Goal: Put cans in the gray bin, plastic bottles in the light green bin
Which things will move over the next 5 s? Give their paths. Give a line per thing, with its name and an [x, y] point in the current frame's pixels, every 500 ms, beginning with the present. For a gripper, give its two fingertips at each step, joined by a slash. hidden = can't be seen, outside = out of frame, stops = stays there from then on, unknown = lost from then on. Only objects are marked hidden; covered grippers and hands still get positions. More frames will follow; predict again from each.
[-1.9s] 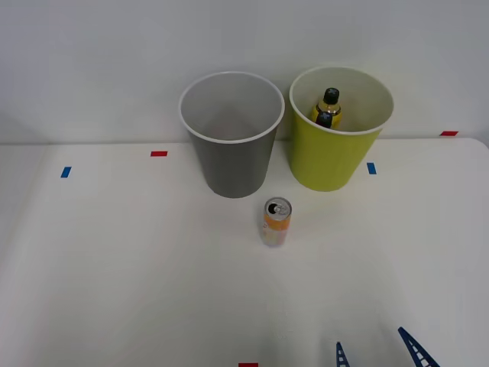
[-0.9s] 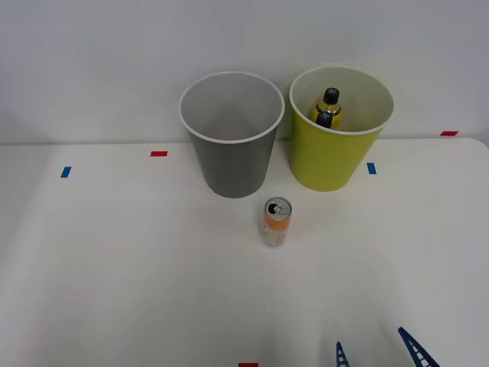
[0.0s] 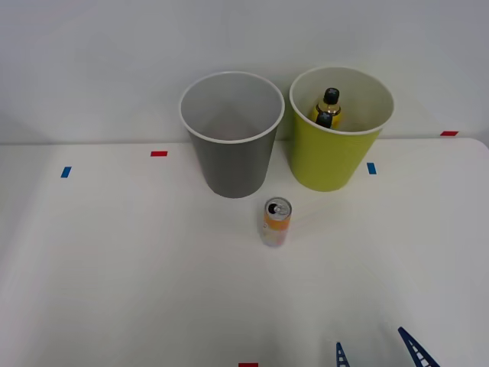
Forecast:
robot's right gripper: [341, 346]/[399, 332] [318, 339]/[371, 319] [308, 322]/[361, 297] [298, 295]/[351, 276] [279, 272]/[330, 254] [265, 249]/[312, 233] [253, 222]/[299, 210] [249, 208]/[294, 196] [250, 205]/[294, 193] [252, 211]/[296, 197] [253, 211]/[297, 196]

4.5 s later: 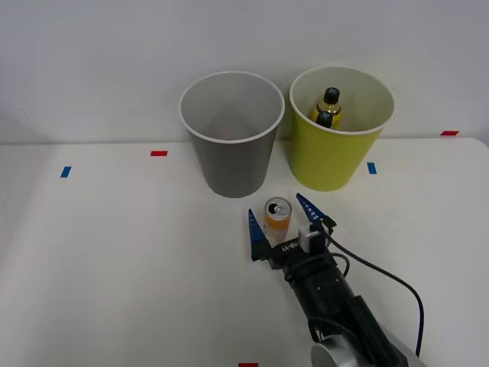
orange and white drink can: [277, 222] [277, 222] [277, 222] [277, 219] [278, 217] [287, 222] [297, 216] [289, 177] [266, 120] [243, 78] [241, 79]
robot's right gripper: [252, 211]/[296, 197] [254, 211]/[297, 196] [250, 211]/[294, 195] [256, 207]/[283, 196] [271, 198]/[272, 197] [282, 205]/[282, 204] [291, 192]/[292, 192] [291, 145]/[292, 145] [263, 75]/[264, 75] [241, 47]/[242, 47] [235, 51]/[236, 51]

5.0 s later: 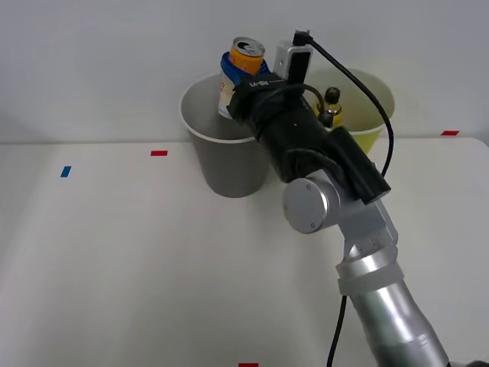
orange and white drink can: [241, 79] [240, 65] [239, 105] [240, 144] [242, 146] [237, 151] hidden hidden hidden hidden hidden
robot's right gripper: [235, 51]/[236, 51] [235, 37]/[236, 36] [227, 34]/[230, 34] [205, 41]/[250, 40] [203, 39]/[249, 37] [213, 50]/[260, 50] [248, 99]/[298, 98] [283, 161]/[335, 152] [299, 213]/[351, 199] [305, 228]/[357, 212] [312, 249]/[364, 232]

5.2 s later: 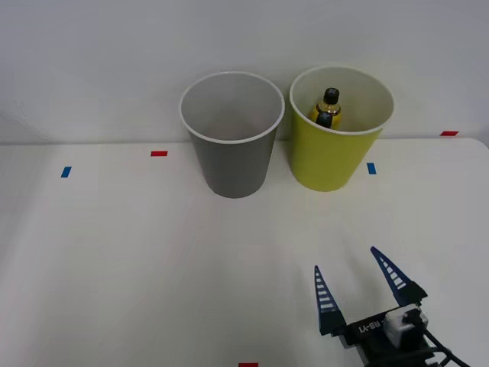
robot's right gripper: [319, 266]/[370, 249] [345, 308]/[395, 293] [336, 339]/[387, 319] [333, 356]/[383, 332] [327, 352]/[378, 329] stops

